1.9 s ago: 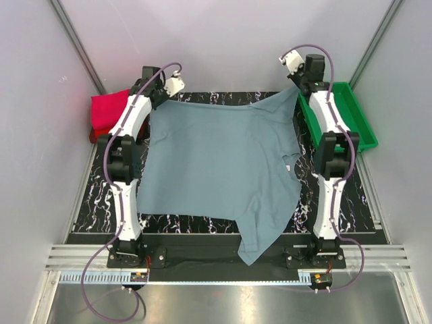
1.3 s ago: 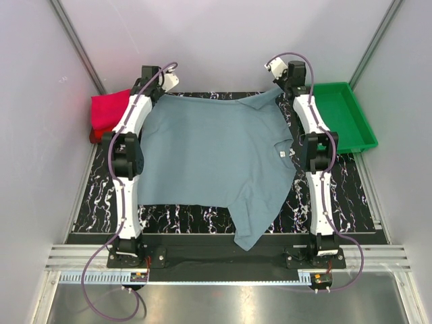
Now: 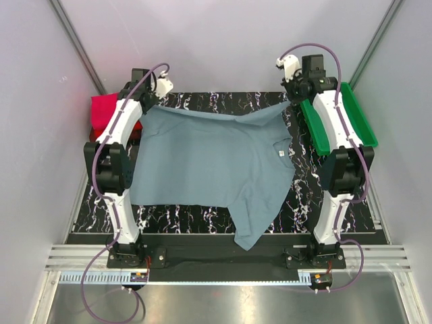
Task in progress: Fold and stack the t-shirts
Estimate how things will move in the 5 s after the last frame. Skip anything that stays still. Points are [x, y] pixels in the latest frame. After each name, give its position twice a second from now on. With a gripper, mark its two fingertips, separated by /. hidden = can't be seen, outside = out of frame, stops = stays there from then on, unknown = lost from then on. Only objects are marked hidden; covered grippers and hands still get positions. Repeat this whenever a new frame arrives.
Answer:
grey-blue t-shirt: [219, 164] [218, 168] [219, 172] stops
robot's left gripper: [141, 106]/[141, 106] [142, 116]/[142, 116] [142, 131]/[142, 131] [142, 144]/[142, 144] [145, 156]/[146, 157] [142, 144]/[150, 148] [142, 154]/[148, 155] [142, 161]/[148, 161] [143, 160]/[143, 160] [136, 152]/[136, 152] [134, 144]/[134, 144]
robot's right gripper: [289, 98]/[289, 98] [289, 111]/[289, 111] [288, 125]/[288, 125] [285, 139]/[285, 139] [283, 143]/[283, 143] [281, 138]/[281, 138] stops

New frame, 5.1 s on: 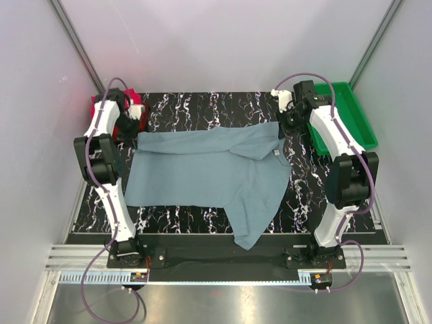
robot's left gripper: [136, 148]/[136, 148] [142, 163]/[142, 163] stops
robot's right gripper: [280, 138]/[280, 138] [272, 130]/[272, 130] [264, 126]/[264, 126] [267, 116]/[272, 115] [266, 130]/[272, 128] [254, 155]/[259, 155] [254, 154]/[259, 155] [254, 153]/[258, 153] [256, 153]/[256, 153] [256, 149]/[256, 149] [246, 160]/[248, 161]

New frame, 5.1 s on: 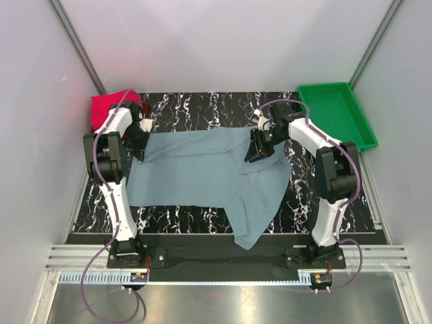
robot's right gripper: [246, 161]/[249, 161] [281, 144]/[285, 145] [281, 150]/[287, 151] [279, 153]/[279, 153] [278, 144]/[278, 144] [281, 164]/[281, 164] [271, 144]/[273, 143] [249, 169]/[251, 168] [249, 169]/[251, 167] [248, 168]/[248, 168] [244, 168]/[246, 166]

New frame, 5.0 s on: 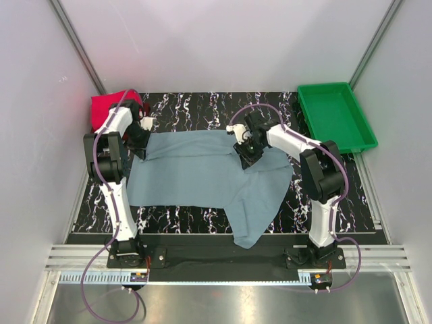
robot's right gripper: [244, 168]/[246, 166] [244, 172]/[246, 170] [245, 169]/[245, 169] [241, 169]/[241, 169] [238, 176]/[240, 174] [261, 154]/[264, 154] [275, 157]/[277, 159] [281, 159]/[283, 160] [280, 164]/[283, 166] [280, 169]/[283, 170] [283, 169]/[286, 171]

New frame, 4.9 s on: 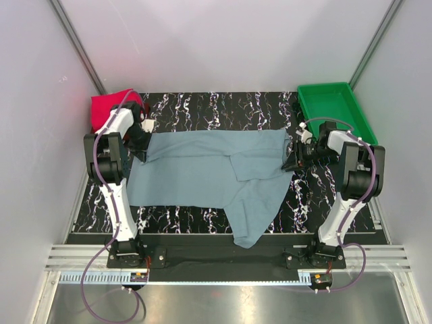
robot's right gripper: [282, 168]/[286, 170] [283, 171]/[286, 172] [282, 171]/[285, 173] [278, 174]/[279, 174] [279, 174]/[279, 174] [280, 171]/[280, 171] [280, 174]/[282, 175] [282, 176]/[284, 177] stops

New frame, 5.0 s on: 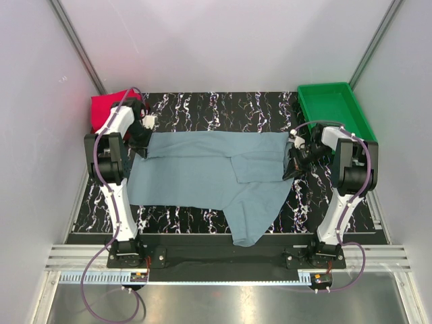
robot's right gripper: [283, 179]/[283, 179] [281, 177]/[281, 177] [277, 177]/[277, 177] [277, 184]/[284, 187] [254, 168]/[259, 166] [245, 183]/[248, 180] [237, 186]/[242, 181] [239, 179]/[239, 179] [241, 177]/[241, 177] [237, 181]/[239, 178] [258, 152]/[263, 151]

